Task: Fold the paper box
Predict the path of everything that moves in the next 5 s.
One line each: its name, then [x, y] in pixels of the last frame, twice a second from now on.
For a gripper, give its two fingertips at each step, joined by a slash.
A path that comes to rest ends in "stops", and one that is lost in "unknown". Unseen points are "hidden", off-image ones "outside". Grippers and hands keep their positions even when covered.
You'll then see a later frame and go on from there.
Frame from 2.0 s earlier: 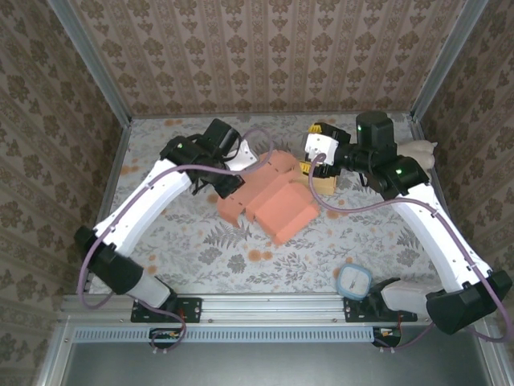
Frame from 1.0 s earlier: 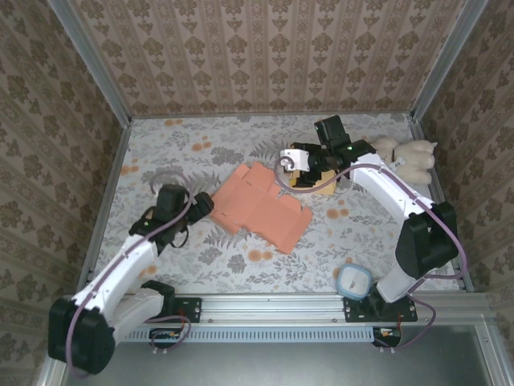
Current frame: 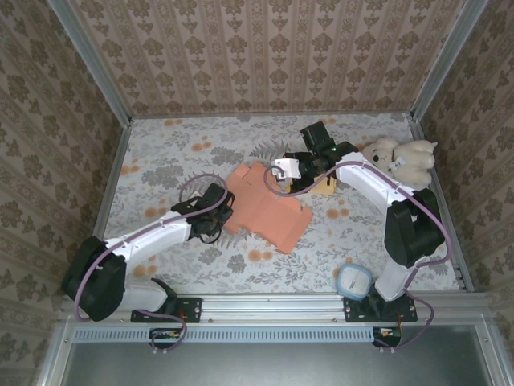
salmon paper box: [259, 206] [259, 206] [261, 190] [260, 195] [262, 198] [264, 202] [265, 200] [267, 197] stops
robot's left gripper: [215, 223]/[224, 212] [217, 224]/[220, 220] [219, 198]/[219, 198] [222, 192]/[222, 192] [218, 192]/[218, 192] [220, 192]/[221, 192] [198, 186]/[208, 187] [234, 179]/[239, 180] [232, 166]/[233, 166] [255, 170]/[256, 170] [255, 166]/[256, 166]
robot's right gripper: [286, 188]/[283, 168] [283, 192]/[280, 172] [269, 192]/[263, 171] [262, 177]/[257, 154] [279, 167]/[277, 151] [282, 166]/[281, 160] [285, 169]/[285, 169] [286, 165]/[286, 164] [286, 168]/[286, 168] [290, 169]/[290, 168] [290, 170]/[290, 170]

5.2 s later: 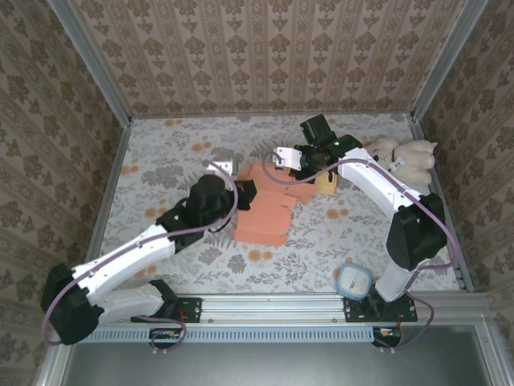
salmon paper box: [270, 199] [271, 201] [272, 203] [274, 203] [275, 206] [274, 209] [271, 211] [277, 221] [277, 218] stops
robot's left gripper: [253, 182]/[254, 182] [259, 206]/[262, 206] [233, 188]/[235, 187] [251, 195]/[255, 194] [258, 192]/[262, 191] [224, 192]/[234, 193] [210, 202]/[221, 202] [220, 208]/[230, 210] [227, 209]/[237, 212] [233, 211]/[240, 214] [241, 215]/[246, 218]
robot's right gripper: [290, 171]/[290, 171] [290, 175]/[290, 175] [292, 175]/[292, 175] [292, 176]/[292, 175] [292, 176]/[292, 176] [293, 176]/[293, 176] [283, 179]/[283, 179] [281, 188]/[281, 187] stops

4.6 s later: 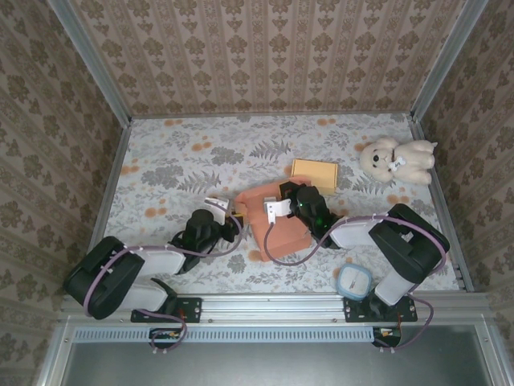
salmon paper box: [278, 216] [280, 216] [280, 216] [280, 216] [280, 216] [281, 212] [281, 211] [275, 215] [268, 218] [262, 222] [260, 225]
robot's left gripper: [235, 213]/[242, 216] [242, 216]/[248, 218] [242, 214]/[251, 217] [243, 209]/[251, 212] [248, 206]/[254, 208] [248, 200]/[256, 202] [247, 197]/[253, 198] [243, 195]/[244, 195] [242, 193]/[242, 193] [242, 197]/[242, 198] [254, 204]/[254, 205]
robot's right gripper: [280, 185]/[280, 185] [280, 186]/[280, 186] [280, 186]/[280, 186] [281, 186]/[281, 186] [281, 186]/[281, 185] [283, 184]/[283, 184] [283, 184]/[283, 184] [281, 184]/[281, 182] [278, 193]/[281, 178] [287, 194]/[298, 177] [292, 205]/[307, 199]

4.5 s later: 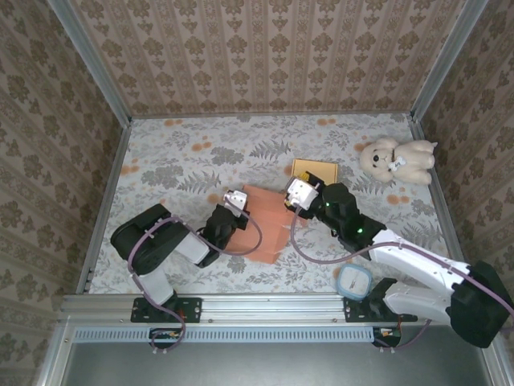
robot's left gripper: [242, 198]/[242, 198] [254, 205]/[254, 205] [255, 200]/[257, 202] [251, 200]/[257, 205] [250, 198]/[255, 202] [258, 195]/[259, 195] [253, 195]/[260, 200] [255, 193]/[263, 198] [264, 195]/[270, 199] [250, 196]/[259, 204] [245, 184]/[254, 195]
robot's right gripper: [287, 194]/[299, 177] [292, 206]/[307, 199] [287, 211]/[301, 206] [282, 212]/[296, 206] [282, 213]/[295, 207] [278, 216]/[291, 210] [279, 216]/[292, 211] stops

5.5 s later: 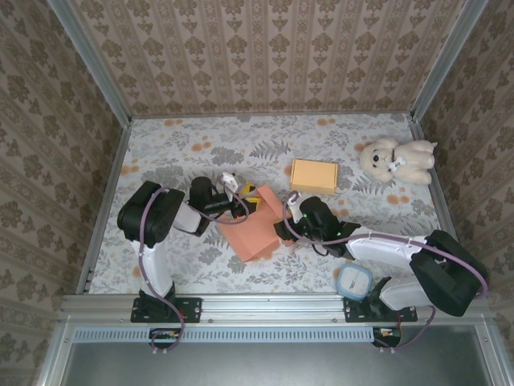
salmon paper box: [255, 224] [251, 228] [253, 228] [255, 228] [258, 229] [261, 230] [263, 231] [261, 229] [262, 226] [262, 226] [269, 224]
robot's left gripper: [254, 189]/[260, 200] [258, 195]/[263, 205] [256, 197]/[258, 199] [258, 197]/[259, 197] [257, 199]/[258, 200] [260, 202]/[261, 203] [254, 201]/[261, 207] [252, 204]/[256, 208] [258, 199]/[258, 199] [256, 197]/[256, 197] [259, 200]/[259, 200]
robot's right gripper: [276, 223]/[287, 216] [270, 225]/[280, 216] [272, 222]/[282, 215] [272, 223]/[283, 215] [281, 210]/[297, 201] [278, 210]/[293, 202] [274, 210]/[288, 203] [274, 210]/[288, 203] [271, 209]/[284, 202] [268, 209]/[281, 203] [277, 211]/[293, 204]

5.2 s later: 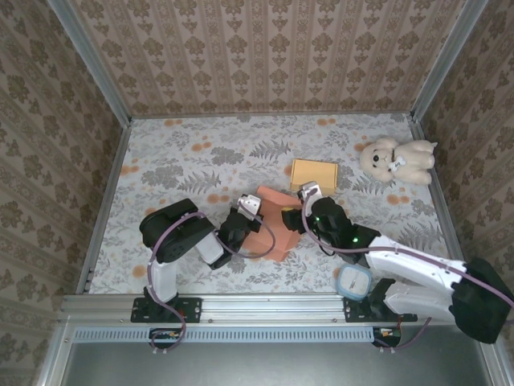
robot's right gripper: [284, 209]/[301, 202] [286, 212]/[300, 208] [283, 210]/[298, 207] [284, 201]/[300, 199] [279, 197]/[295, 195] [281, 203]/[295, 202] [293, 208]/[309, 207] [288, 208]/[303, 207] [278, 212]/[291, 209] [289, 216]/[303, 212] [325, 205]/[341, 206]

